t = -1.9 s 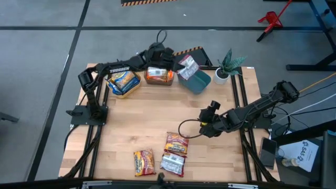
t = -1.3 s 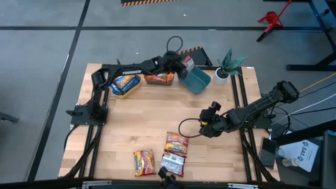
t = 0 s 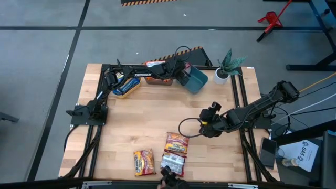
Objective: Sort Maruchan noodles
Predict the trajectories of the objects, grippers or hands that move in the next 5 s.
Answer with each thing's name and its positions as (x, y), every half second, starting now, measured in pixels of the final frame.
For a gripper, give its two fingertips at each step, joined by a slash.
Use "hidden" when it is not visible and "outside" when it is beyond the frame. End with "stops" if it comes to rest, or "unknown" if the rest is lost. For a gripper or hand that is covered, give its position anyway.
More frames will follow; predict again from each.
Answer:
red and yellow Maruchan noodle packet: (177, 143) (177, 143) (177, 143) (177, 143) (177, 143) (175, 141) (173, 138) (171, 139) (170, 135) stops
robot's left gripper: (181, 71)/(184, 73) (180, 66)/(185, 71) (180, 80)/(182, 85) (167, 103)/(169, 110) (173, 127)/(174, 133) (171, 132)/(170, 137) (169, 131)/(168, 135) (168, 134)/(168, 137) (169, 129)/(170, 132) (171, 123)/(172, 126) (168, 118)/(170, 121)
robot's right gripper: (198, 120)/(202, 112) (198, 120)/(202, 112) (199, 123)/(202, 115) (203, 137)/(205, 130) (195, 151)/(194, 142) (183, 149)/(184, 141) (184, 144)/(184, 136) (178, 136)/(179, 129) (179, 136)/(180, 128) (179, 138)/(180, 129) (175, 148)/(174, 139)

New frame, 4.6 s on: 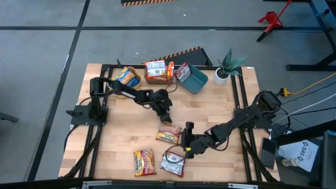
red and yellow Maruchan noodle packet: (169, 133) (169, 134) (169, 134) (168, 134) (168, 133) (167, 134) (172, 132) (178, 120) (181, 94) (184, 68) (184, 71)
robot's left gripper: (171, 120)/(172, 123) (167, 119)/(169, 122) (168, 122)/(169, 127) (166, 125)/(166, 128) (167, 126)/(167, 130) (166, 130)/(166, 132) (166, 131)/(167, 132) (183, 120)/(184, 120) (189, 74)/(191, 76) (182, 66)/(184, 68) (184, 68)/(186, 70)
robot's right gripper: (177, 143)/(177, 135) (175, 148)/(175, 140) (174, 146)/(174, 138) (174, 141)/(174, 133) (173, 138)/(174, 130) (173, 138)/(174, 130) (178, 137)/(179, 129) (198, 134)/(201, 125) (209, 134)/(213, 126) stops

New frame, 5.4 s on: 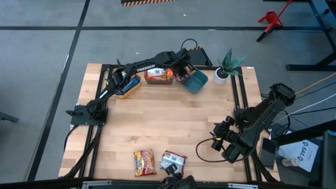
red and yellow Maruchan noodle packet: (185, 73) (187, 74) (192, 79) (194, 81) (194, 81) (193, 81) stops
robot's left gripper: (183, 71)/(185, 73) (185, 69)/(187, 72) (185, 63)/(187, 67) (176, 72)/(177, 77) (165, 76)/(166, 82) (163, 73)/(165, 79) (162, 68)/(164, 74) (161, 68)/(163, 74) (161, 67)/(162, 73) (160, 68)/(162, 74) (161, 74)/(163, 80)
robot's right gripper: (209, 132)/(214, 125) (209, 132)/(214, 125) (208, 131)/(213, 124) (202, 119)/(206, 111) (201, 91)/(201, 82) (198, 88)/(196, 80) (195, 86)/(193, 79) (191, 76)/(190, 69) (198, 85)/(196, 77) (196, 81)/(194, 74) (189, 72)/(188, 65)

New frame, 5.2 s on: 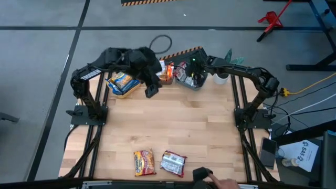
red and yellow Maruchan noodle packet: (144, 162) (144, 162) (144, 162) (144, 162) (149, 162) (155, 161) (161, 160) (167, 144) (175, 120) (185, 91) (192, 72)
red noodle packet with white label: (173, 163) (173, 163) (173, 163) (173, 163) (175, 164) (178, 165) (181, 165) stops
robot's left gripper: (160, 81)/(162, 87) (151, 129)/(154, 134) (134, 152)/(138, 153) (132, 163)/(136, 164) (138, 165)/(141, 166) (149, 155)/(152, 155) (155, 155)/(157, 155) (161, 145)/(161, 145) (173, 120)/(173, 120) (179, 80)/(179, 80) (191, 68)/(191, 68)
robot's right gripper: (189, 74)/(189, 67) (191, 91)/(192, 86) (172, 121)/(175, 115) (163, 142)/(166, 137) (159, 148)/(163, 144) (160, 150)/(164, 145) (160, 149)/(163, 144) (168, 126)/(171, 121) (187, 105)/(190, 100) (196, 97)/(200, 92) (198, 96)/(202, 90)

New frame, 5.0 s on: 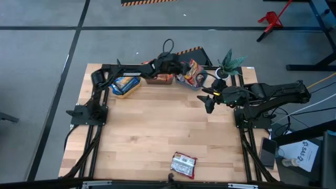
robot's left gripper: (191, 68)/(191, 68) (195, 73)/(195, 73) (192, 70)/(193, 70) (195, 62)/(197, 62) (198, 77)/(197, 77) (168, 125)/(169, 129) (160, 147)/(162, 150) (167, 151)/(170, 153) (176, 158)/(179, 160) (167, 162)/(172, 165) (167, 161)/(171, 163)
robot's right gripper: (198, 96)/(202, 90) (198, 95)/(203, 90) (198, 95)/(203, 90) (199, 97)/(203, 91) (206, 108)/(211, 103) (201, 142)/(203, 136) (194, 163)/(198, 158) (194, 169)/(198, 165) (187, 165)/(194, 162) (185, 163)/(191, 159) (184, 164)/(190, 160)

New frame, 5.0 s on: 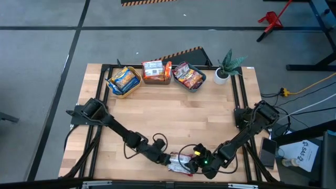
red noodle packet with white label: (181, 164) (181, 164) (182, 163) (183, 163) (187, 153) (196, 124) (195, 98) (194, 72) (194, 77) stops
robot's left gripper: (167, 161)/(171, 163) (170, 159)/(175, 160) (172, 160)/(176, 161) (174, 159)/(174, 160) (180, 152)/(180, 152) (189, 125)/(189, 125) (185, 80)/(185, 80) (189, 73)/(189, 73) (189, 77)/(189, 77) (187, 80)/(189, 78) (191, 83)/(193, 81)
robot's right gripper: (184, 164)/(190, 160) (184, 164)/(190, 159) (182, 161)/(188, 157) (182, 163)/(188, 158) (192, 160)/(198, 153) (199, 152)/(205, 147) (200, 144)/(206, 141) (202, 136)/(210, 133) (203, 136)/(211, 132) (203, 136)/(211, 132) (200, 133)/(208, 129)

